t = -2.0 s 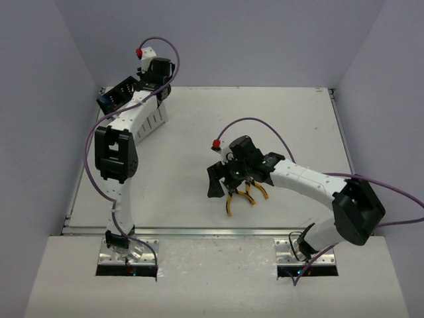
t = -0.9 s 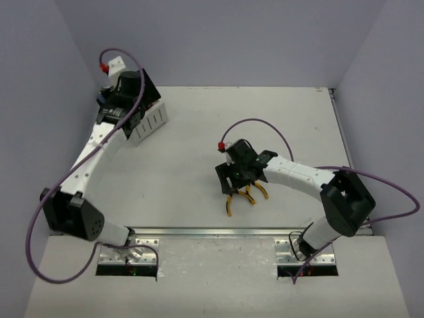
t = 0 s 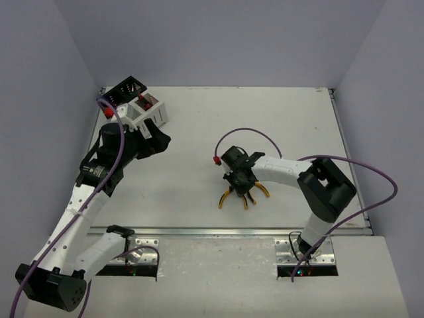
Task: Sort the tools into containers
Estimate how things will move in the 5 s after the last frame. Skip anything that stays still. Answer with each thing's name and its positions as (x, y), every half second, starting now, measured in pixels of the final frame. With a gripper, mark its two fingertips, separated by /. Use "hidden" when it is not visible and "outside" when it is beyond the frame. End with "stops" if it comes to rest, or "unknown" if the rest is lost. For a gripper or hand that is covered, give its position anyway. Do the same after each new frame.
yellow-handled long-nose pliers: (235, 192) (224, 182) (213, 179) (210, 173) (154, 119) (127, 102) (127, 109) (129, 114) (129, 114) (129, 113) (129, 108)
robot's left gripper: (148, 143)/(169, 138) (187, 173)/(201, 173) (208, 175)/(215, 176) (212, 170)/(214, 170) (161, 118)/(163, 117) (109, 92)/(110, 91) (115, 100)/(116, 99) (117, 108)/(119, 107) (114, 111)/(116, 110) (116, 96)/(118, 95) (118, 96)/(120, 95)
robot's right gripper: (240, 195)/(240, 194) (228, 184)/(229, 184) (218, 180)/(219, 180) (211, 184)/(221, 176) (219, 173)/(237, 161) (228, 181)/(246, 169) (225, 185)/(242, 172) (223, 190)/(237, 175) (222, 193)/(236, 177) stops

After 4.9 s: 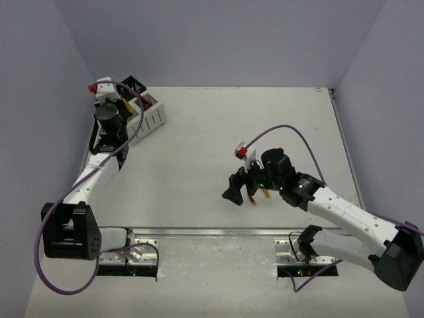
yellow-handled long-nose pliers: (125, 106) (157, 120) (179, 138) (187, 145) (190, 148) (188, 148) (188, 147) (166, 114) (132, 101) (115, 102) (126, 110)
robot's left gripper: (117, 97)/(119, 96) (157, 108)/(158, 109) (178, 133)/(178, 135) (188, 140)/(189, 141) (191, 145)/(192, 146) (186, 137)/(193, 145) (192, 137)/(193, 138) (177, 101)/(178, 101) (123, 86)/(125, 86) (110, 86)/(112, 85) (121, 93)/(123, 93)
robot's right gripper: (222, 195)/(235, 179) (212, 171)/(228, 159) (178, 136)/(197, 127) (177, 135)/(185, 131) (180, 131)/(180, 131) (176, 132)/(178, 131) (176, 130)/(179, 129) (197, 120)/(221, 111) (241, 153)/(264, 144) (233, 167)/(254, 155) (232, 173)/(251, 160)

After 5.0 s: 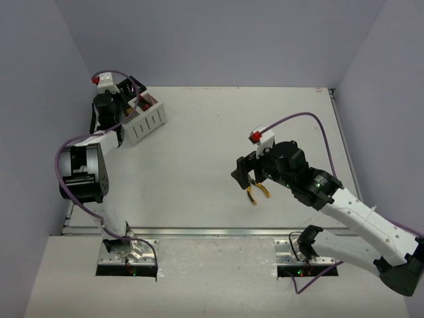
yellow-and-black-handled pliers: (254, 186) (254, 186) (254, 186) (254, 186) (253, 186) (252, 185) (249, 178) (240, 167) (233, 164) (224, 150) (182, 126)
robot's left gripper: (120, 91)/(122, 91) (106, 94)/(127, 87) (102, 104)/(119, 87) (128, 126)/(148, 115) (136, 136)/(156, 126) (139, 141)/(159, 132) (174, 153)/(191, 151) (212, 164)/(225, 173) (240, 162)/(241, 163) (233, 150)/(235, 152) (136, 73)/(138, 73)
robot's right gripper: (232, 173)/(251, 159) (239, 168)/(260, 158) (241, 186)/(260, 177) (246, 184)/(252, 181) (243, 181)/(252, 177) (245, 178)/(246, 177) (242, 168)/(244, 167) (236, 156)/(238, 155) (229, 155)/(231, 154) (228, 147)/(249, 139) (258, 147)/(283, 141)

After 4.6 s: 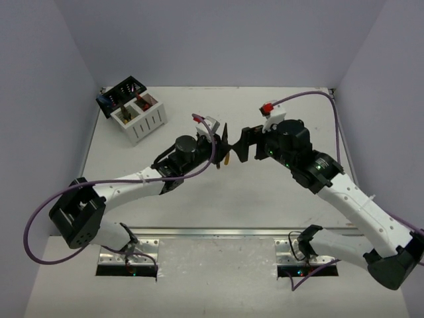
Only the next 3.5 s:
yellow-and-black-handled pliers: (223, 148) (175, 122) (128, 97) (125, 107) (126, 110) stops
robot's left gripper: (228, 142)/(230, 143) (127, 73)/(129, 73) (121, 84)/(123, 84) (123, 94)/(124, 94) (118, 96)/(131, 96) (98, 78)/(119, 72) (97, 103)/(124, 94) (108, 136)/(133, 128)
robot's right gripper: (234, 145)/(256, 138) (255, 152)/(280, 146) (247, 165)/(269, 156) (242, 168)/(262, 157) (242, 169)/(262, 157) (243, 166)/(264, 156) (269, 149)/(296, 144) (276, 161)/(303, 157)

